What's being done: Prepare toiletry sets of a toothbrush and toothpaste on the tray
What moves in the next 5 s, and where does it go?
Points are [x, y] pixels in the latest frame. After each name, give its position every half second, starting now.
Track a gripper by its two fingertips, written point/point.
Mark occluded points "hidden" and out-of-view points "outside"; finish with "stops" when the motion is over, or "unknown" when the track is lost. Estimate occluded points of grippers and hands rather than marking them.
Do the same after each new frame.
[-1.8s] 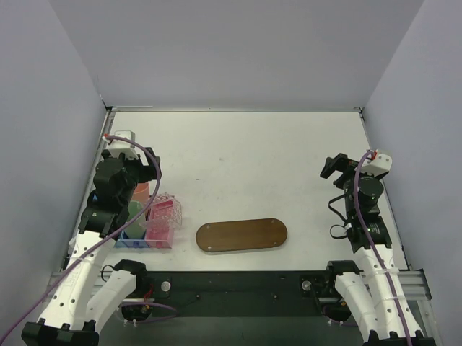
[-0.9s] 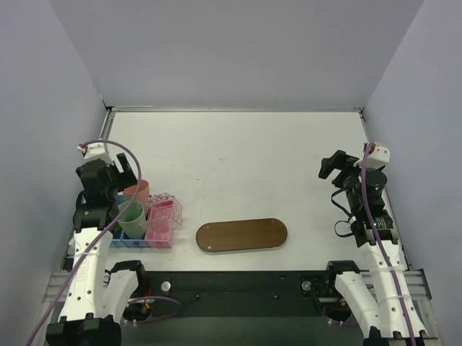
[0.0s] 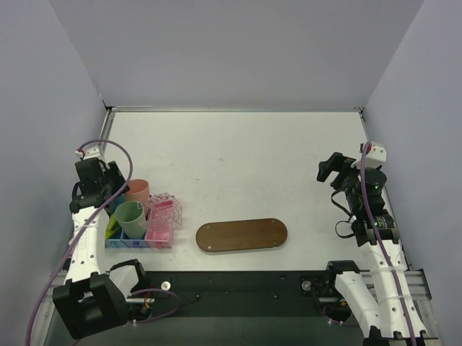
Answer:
orange plastic cup: [138, 196] [138, 196] [136, 197] [133, 193] [130, 189] [125, 187] [121, 186] [140, 157] [206, 165] [233, 182] [239, 193]
robot's left gripper: [111, 190]/[125, 183] [117, 190]/[124, 187] [120, 191]/[122, 190] [116, 189]/[118, 189] [110, 183]/[112, 183] [106, 182]/[108, 182] [103, 181]/[105, 181] [107, 159]/[109, 158] [204, 146]/[206, 147] [224, 168]/[225, 169] [232, 176]/[233, 177]
robot's right gripper: [321, 163]/[348, 169] [321, 164]/[347, 170] [321, 164]/[348, 170] [321, 164]/[347, 170] [321, 164]/[347, 170] [321, 164]/[347, 170] [321, 164]/[347, 170] [319, 162]/[345, 168] [282, 165]/[304, 164] [248, 182]/[268, 179] [246, 182]/[262, 179]

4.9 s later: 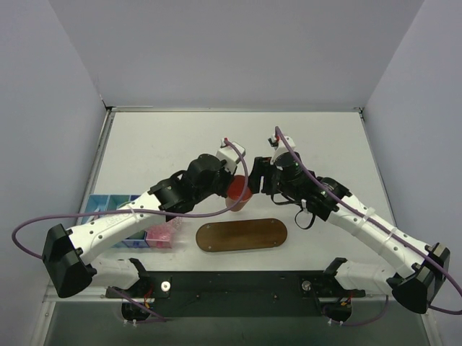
orange plastic cup: [239, 192] [239, 193] [238, 194] [240, 195] [254, 190] [273, 204] [276, 218] [276, 222] stops
robot's left gripper: [232, 176]/[233, 177] [232, 179]/[234, 180] [232, 179]/[234, 180] [232, 180]/[233, 181] [224, 169]/[242, 184] [187, 148]/[209, 155] [188, 148]/[210, 157] stops
robot's right gripper: [246, 181]/[263, 179] [249, 183]/[255, 182] [248, 184]/[254, 183] [248, 185]/[251, 185] [266, 181]/[269, 180] [287, 195]/[290, 195] [288, 211]/[291, 210] stops

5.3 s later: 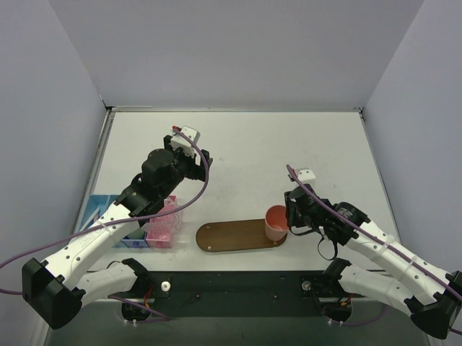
clear textured toothbrush holder: [162, 216] [162, 216] [162, 216] [162, 216] [162, 216] [161, 216] [161, 216] [157, 215] [157, 214] [158, 213] [178, 210]
robot's left gripper: [190, 149]/[212, 158] [189, 151]/[211, 160] [159, 161]/[183, 167] [135, 167]/[160, 166] [128, 171]/[152, 168] stops
robot's right gripper: [287, 215]/[296, 213] [278, 199]/[302, 193] [255, 189]/[277, 179] [200, 195]/[214, 181] [175, 205]/[184, 192] [169, 205]/[174, 193] [168, 204]/[170, 197] [168, 203]/[168, 201] [167, 203]/[168, 200] [168, 201]/[169, 199] [180, 203]/[181, 200]

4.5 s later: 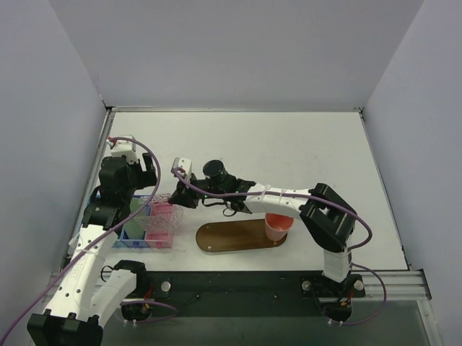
clear textured toothbrush holder: [158, 213] [178, 210] [198, 206] [218, 203] [219, 205] [217, 206] [216, 203] [213, 186] [212, 180] [212, 185] [212, 188]
robot's left gripper: [130, 170]/[153, 168] [130, 169]/[154, 166] [162, 166]/[179, 164] [190, 183]/[195, 178] [208, 189]/[210, 185] [211, 189]/[211, 186] [212, 189]/[212, 189] [208, 178]/[208, 178] [214, 194]/[214, 194] [217, 201]/[217, 201] [219, 204]/[219, 204]
robot's right gripper: [168, 201]/[169, 199] [180, 203]/[180, 200] [220, 189]/[221, 186] [233, 192]/[234, 188] [233, 195]/[234, 191] [232, 195]/[233, 191] [231, 196]/[233, 191] [242, 197]/[251, 181] [247, 171]/[257, 167] [229, 190]/[235, 189] [220, 192]/[226, 191]

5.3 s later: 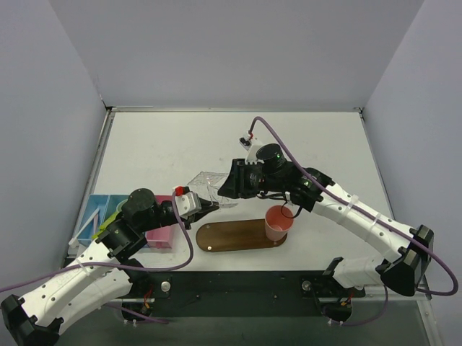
clear textured toothbrush holder: [212, 189] [212, 189] [220, 187] [224, 192] [228, 210] [235, 225] [240, 226] [244, 228] stops
robot's left gripper: [219, 205]/[219, 205] [219, 205]/[219, 205] [217, 200]/[221, 213] [201, 182]/[213, 200] [166, 163]/[184, 170] [171, 173]/[189, 180] stops
robot's right gripper: [219, 192]/[225, 191] [218, 194]/[222, 194] [223, 194]/[226, 193] [233, 196]/[237, 196] [229, 216]/[233, 215] [234, 227]/[239, 227] [237, 228]/[241, 227] [242, 231]/[246, 231] [244, 232]/[248, 232] stops

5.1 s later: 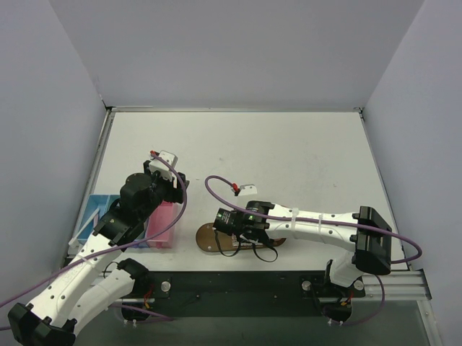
green plastic cup: hidden hidden hidden [133, 218] [133, 218] [133, 218] [133, 218] [130, 213] [127, 206] [122, 196] [174, 178]
robot's left gripper: [169, 173]/[188, 181] [169, 173]/[188, 180] [165, 174]/[184, 179] [131, 178]/[152, 173] [109, 206]/[127, 197] [105, 215]/[120, 206] [113, 218]/[124, 210] [118, 216]/[121, 213] [118, 215]/[118, 215] [103, 199]/[103, 199] [154, 167]/[154, 167]
robot's right gripper: [246, 233]/[252, 233] [246, 232]/[253, 231] [240, 226]/[250, 224] [260, 188]/[271, 187] [264, 182]/[275, 181] [267, 181]/[278, 179] [265, 184]/[275, 182] [264, 186]/[274, 184] [264, 185]/[273, 183] [263, 185]/[274, 183] [262, 179]/[277, 177]

